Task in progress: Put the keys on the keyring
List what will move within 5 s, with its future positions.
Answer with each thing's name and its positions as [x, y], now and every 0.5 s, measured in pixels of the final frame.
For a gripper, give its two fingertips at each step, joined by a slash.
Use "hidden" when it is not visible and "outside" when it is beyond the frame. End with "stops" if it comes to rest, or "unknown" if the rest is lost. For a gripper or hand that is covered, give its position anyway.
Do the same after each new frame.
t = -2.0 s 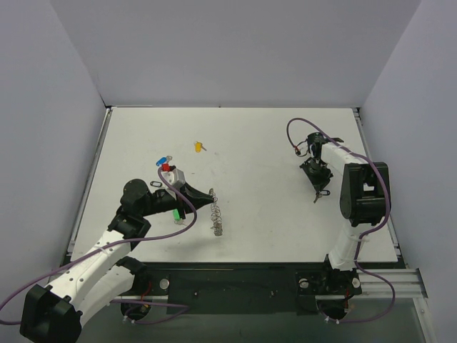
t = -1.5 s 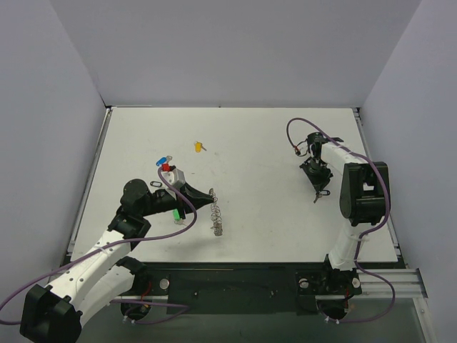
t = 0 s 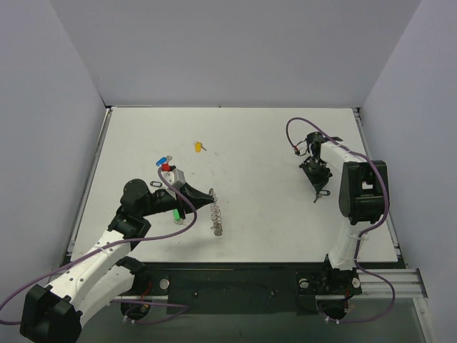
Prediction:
metal disc with wire keyrings: [216, 212] [226, 215] [231, 210] [228, 214] [225, 212] [228, 218] [229, 221] [226, 214] [228, 217] [229, 217] [227, 214]
key with black tag: [321, 195] [309, 179] [288, 176] [261, 200] [246, 205] [242, 210] [238, 210] [235, 209] [235, 209] [234, 206] [233, 206]
robot's left gripper: [213, 199]/[213, 199] [217, 201]/[217, 201] [228, 194]/[228, 194] [225, 198]/[225, 198] [223, 201]/[223, 201] [226, 208]/[226, 208] [227, 208]/[227, 208] [226, 206]/[226, 206] stops
robot's right gripper: [318, 191]/[320, 190] [310, 169]/[312, 168] [292, 167]/[292, 164] [266, 208]/[265, 205] [245, 199]/[244, 197] [245, 209]/[244, 206] [238, 208]/[238, 206] [235, 205]/[235, 202] [236, 205]/[236, 203] [234, 201]/[234, 198] [234, 201]/[234, 198]

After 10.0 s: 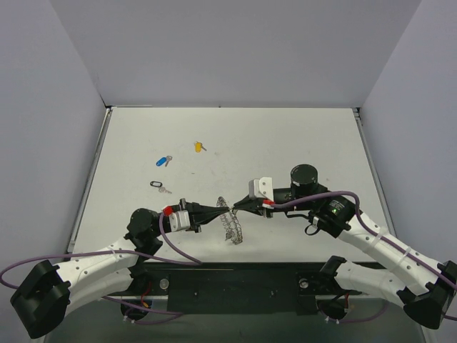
metal disc with wire keyrings: [230, 220] [229, 219] [228, 218] [227, 215] [226, 213] [226, 214] [227, 215] [227, 216] [230, 218] [244, 221] [257, 224]
key with black tag: [234, 211] [235, 211] [233, 209] [231, 207] [230, 206] [231, 207] [232, 209] [232, 210] [234, 212] [246, 223] [258, 233]
robot's left gripper: [229, 209]/[229, 209] [229, 209]/[229, 209] [228, 207]/[228, 207] [226, 204]/[226, 204] [224, 200]/[224, 200] [224, 199]/[224, 199] [226, 203]/[226, 203] [227, 204]/[227, 204] [227, 205]/[227, 205] [228, 199]/[230, 207] [240, 193]/[243, 215]
robot's right gripper: [234, 206]/[234, 203] [234, 205]/[234, 202] [233, 202]/[233, 199] [232, 200]/[232, 198] [231, 199]/[231, 197] [232, 200]/[233, 186] [230, 208]/[229, 196] [229, 206]/[229, 202] [228, 206]/[228, 204] [243, 211]/[243, 208] [262, 215]/[261, 212]

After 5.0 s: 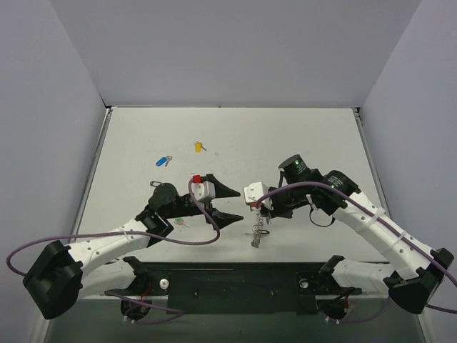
robot's left gripper: [240, 195]/[243, 217] [248, 208]/[249, 223] [248, 206]/[249, 224] [241, 191]/[246, 215] [243, 195]/[246, 217] [245, 195]/[248, 212] [250, 204]/[252, 214] [251, 206]/[252, 214] [253, 207]/[253, 213] [254, 212]/[254, 214] [254, 213]/[254, 213]
robot's right gripper: [262, 215]/[262, 213] [255, 217]/[255, 214] [253, 216]/[252, 213] [253, 216]/[253, 214] [255, 214]/[255, 211] stops

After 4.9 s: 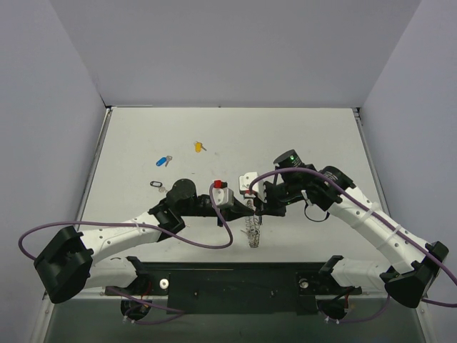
metal disc with wire keyrings: [252, 224] [249, 229] [247, 235] [244, 240] [244, 240] [245, 237] [242, 235] [245, 222] [247, 216] [253, 212] [259, 208]
key with black tag: [250, 232] [246, 237] [242, 242] [239, 247] [238, 248] [238, 246] [236, 243] [240, 231] [239, 228] [248, 223] [257, 219]
robot's left gripper: [254, 213]/[254, 213] [249, 222]/[249, 222] [249, 227]/[249, 227] [245, 231]/[245, 231] [246, 232]/[246, 232] [246, 229]/[246, 229] [243, 225]/[243, 225] [245, 210]/[245, 210] [246, 203]/[246, 203] [251, 194]/[251, 194] [260, 192]/[260, 192]
robot's right gripper: [256, 213]/[256, 210] [261, 226]/[260, 210] [251, 232]/[249, 216] [252, 239]/[249, 222] [250, 241]/[246, 224] [251, 239]/[248, 225] [252, 229]/[251, 221] [263, 204]/[266, 196] [287, 192]/[291, 179] [274, 203]/[277, 191] [267, 199]/[268, 187]

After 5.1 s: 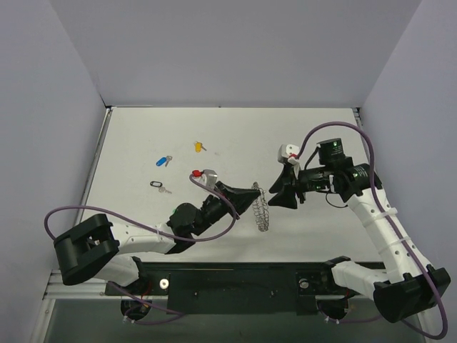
metal disc with wire keyrings: [261, 207] [257, 205] [257, 210] [258, 213] [260, 214] [260, 213] [258, 210] [257, 208] [254, 213] [251, 220] [249, 224]
key with black tag: [260, 217] [255, 218] [252, 222] [254, 225] [256, 226] [256, 225] [256, 222] [255, 221] [250, 225] [245, 231] [241, 235]
robot's left gripper: [259, 191]/[259, 191] [256, 190]/[256, 190] [258, 194]/[258, 194] [260, 198]/[260, 198] [262, 199]/[262, 199] [261, 196]/[261, 196] [259, 193]/[259, 193] [257, 191]/[257, 191] [250, 206]/[250, 206] [253, 216]/[253, 216] [252, 214]/[252, 214]
robot's right gripper: [269, 202]/[269, 191] [276, 209]/[273, 195] [273, 210]/[269, 196] [271, 208]/[268, 197] [268, 204]/[267, 197] [266, 201]/[266, 198] [265, 199]/[264, 196] [263, 202]/[262, 198] [267, 204]/[267, 194] [257, 209]/[257, 201] [255, 210]/[255, 204]

